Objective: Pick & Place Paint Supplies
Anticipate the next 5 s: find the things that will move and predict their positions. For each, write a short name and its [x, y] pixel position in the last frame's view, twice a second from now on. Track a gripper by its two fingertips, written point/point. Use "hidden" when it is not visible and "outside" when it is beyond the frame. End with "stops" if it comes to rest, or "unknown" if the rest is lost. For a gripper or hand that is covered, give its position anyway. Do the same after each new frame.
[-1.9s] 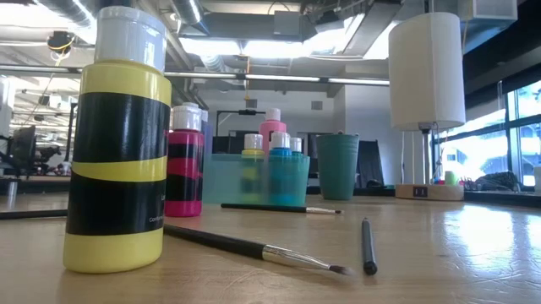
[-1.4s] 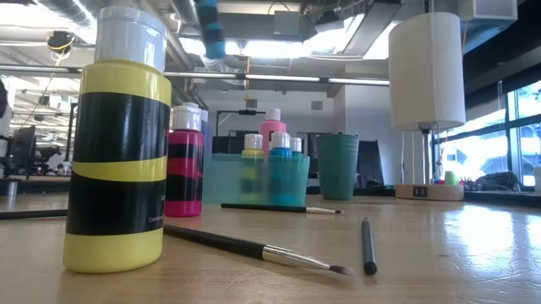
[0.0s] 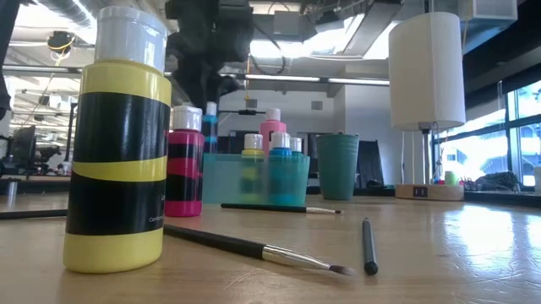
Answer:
light blue paint bottle: [209, 138] [204, 161] [203, 163] [203, 164] [203, 164] [204, 169] stops
robot's left gripper: [212, 119]/[203, 115] [205, 143]/[197, 141] [203, 145]/[194, 143] [203, 145]/[193, 143] [203, 145]/[193, 142] [204, 145]/[194, 142] [206, 146]/[192, 142] [216, 135]/[203, 132] [193, 89]/[180, 77] [100, 11]/outside outside

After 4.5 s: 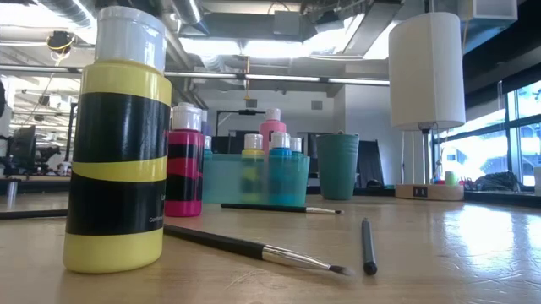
robot's left gripper: [100, 11]/outside outside outside outside outside outside outside outside outside outside outside
robot's right gripper: outside outside outside outside [372, 21]/[377, 48] [358, 108]/[360, 126] [335, 163]/[346, 165] [331, 177]/[341, 180] [334, 217]/[338, 211] [333, 218]/[336, 213] [332, 217]/[333, 215]

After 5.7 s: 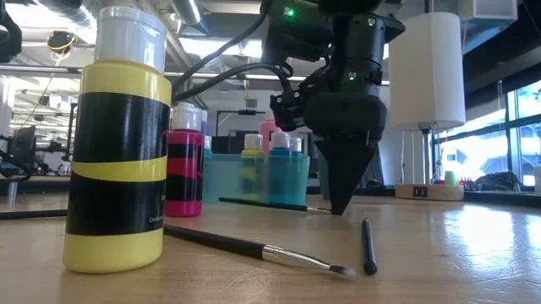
thin black paintbrush: [280, 205] [293, 130] [321, 56] hidden hidden hidden hidden hidden hidden hidden hidden
robot's left gripper: outside outside outside outside outside outside/[207, 11] outside/[200, 7] outside/[199, 7] [195, 8]/[195, 9] [189, 17]/[189, 18] outside
robot's right gripper: [340, 216]/[340, 216] [372, 124]/[372, 124] [372, 38]/[372, 38] [316, 24]/[316, 24] [254, 5]/[254, 5] outside outside outside outside outside outside

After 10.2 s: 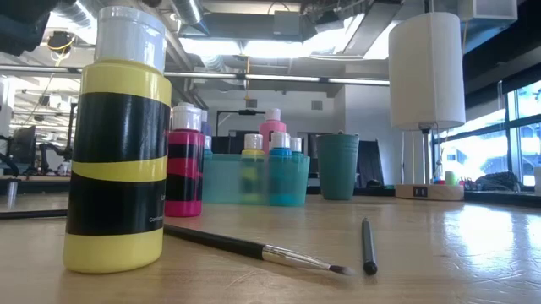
thin black paintbrush: hidden hidden hidden [377, 56] [373, 43] [370, 35] [322, 84] [329, 105] [333, 125] [334, 131] hidden
robot's left gripper: outside outside [178, 29]/[169, 17] [169, 33]/[159, 18] [169, 36]/[160, 22] [167, 35]/[157, 20] [164, 37]/[151, 20] [157, 46]/[143, 29] [157, 47]/[144, 30] [157, 47]/[144, 30] [155, 45]/[140, 26]
robot's right gripper: outside outside outside [378, 22]/[378, 22] [372, 29]/[372, 29] [361, 4]/[362, 4] [312, 28]/[312, 28] [321, 81]/[321, 81] [327, 97]/[327, 97] [322, 105]/[325, 105] [308, 99]/[325, 100]

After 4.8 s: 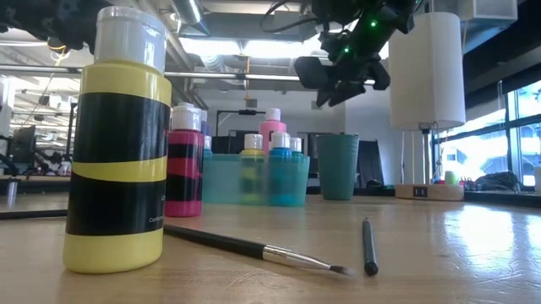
robot's left gripper: [157, 47]/[144, 30] [151, 13]/outside outside [167, 33]/[128, 24] [188, 93]/[162, 89] [189, 107]/[167, 106] [194, 121]/[171, 122] [199, 117]/[176, 115] [199, 134]/[175, 136] [197, 133]/[182, 134] [195, 131]/[182, 132]
robot's right gripper: [318, 106]/[328, 106] [263, 37]/[279, 50] outside outside outside outside outside outside outside outside outside

